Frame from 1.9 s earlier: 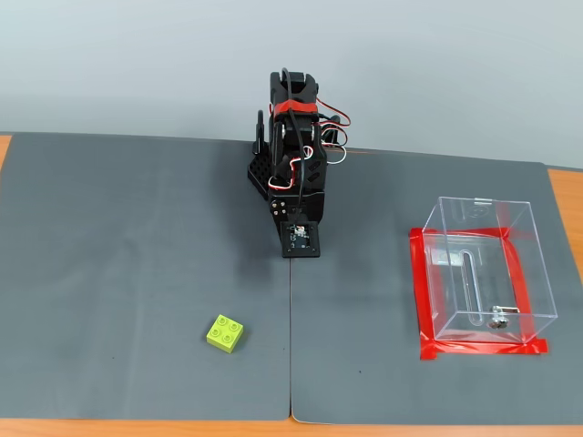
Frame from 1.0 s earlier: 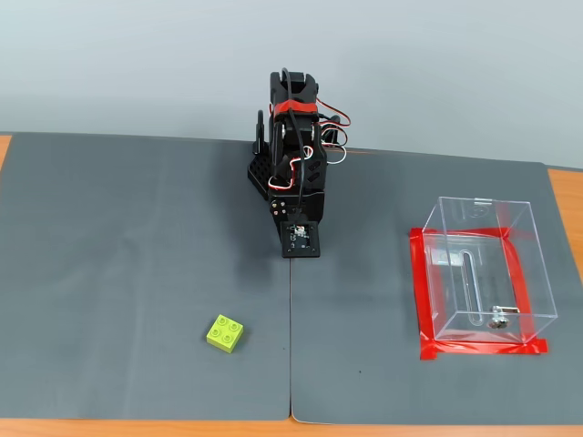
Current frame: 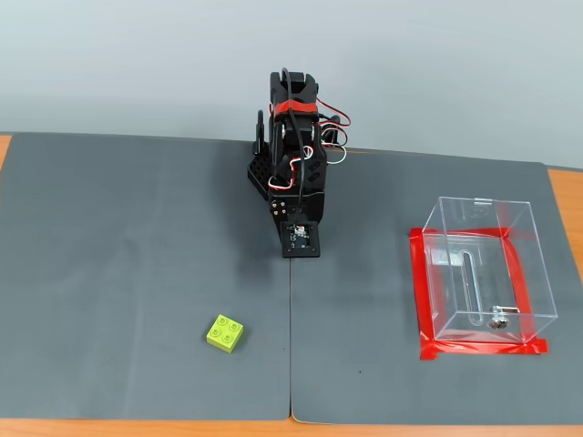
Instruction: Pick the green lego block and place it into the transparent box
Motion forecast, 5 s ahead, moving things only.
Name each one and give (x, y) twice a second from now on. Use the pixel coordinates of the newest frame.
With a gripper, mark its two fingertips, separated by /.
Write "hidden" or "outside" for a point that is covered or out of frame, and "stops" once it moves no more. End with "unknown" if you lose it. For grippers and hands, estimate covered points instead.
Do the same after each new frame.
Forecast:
gripper: (295, 256)/(295, 256) (295, 256)/(295, 256) (295, 256)/(295, 256) (295, 256)/(295, 256) (299, 258)/(299, 258) (271, 271)/(271, 271) (232, 297)/(232, 296) (233, 321)/(232, 321) (245, 323)/(212, 317) (246, 322)/(210, 315) (243, 335)/(207, 329)

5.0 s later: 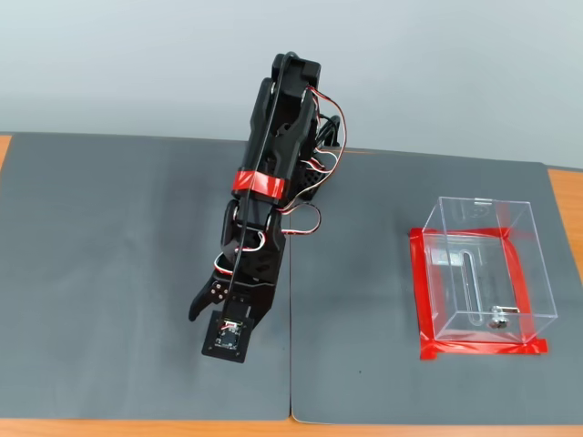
green lego block: hidden hidden (224, 334) (220, 333) (196, 322) (198, 291) (338, 278) (446, 232) (499, 211) (485, 242) (464, 269)
gripper: (243, 335)/(207, 329) (243, 340)/(207, 333) (244, 339)/(209, 332) (242, 338)/(226, 335) (215, 331)/(198, 326) (208, 294)/(189, 287) (340, 284)/(320, 286) (478, 222)/(468, 232) (498, 206)/(493, 217) (489, 229)/(484, 240) (490, 226)/(482, 249)

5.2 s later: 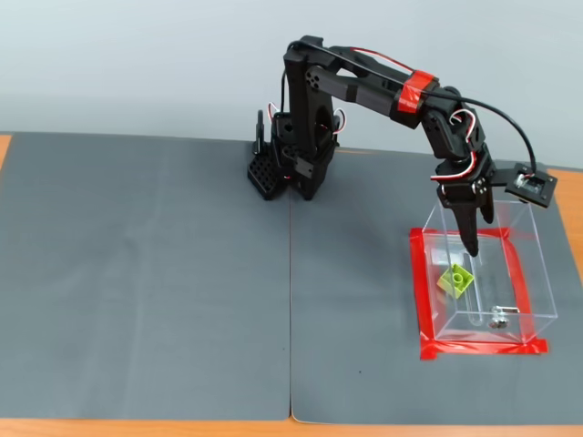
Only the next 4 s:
gripper: (490, 225)/(482, 248) (473, 231)/(473, 231) (358, 220)/(358, 220) (309, 223)/(309, 223) (303, 261)/(302, 261) (298, 276)/(298, 276) (295, 257)/(295, 257) stops

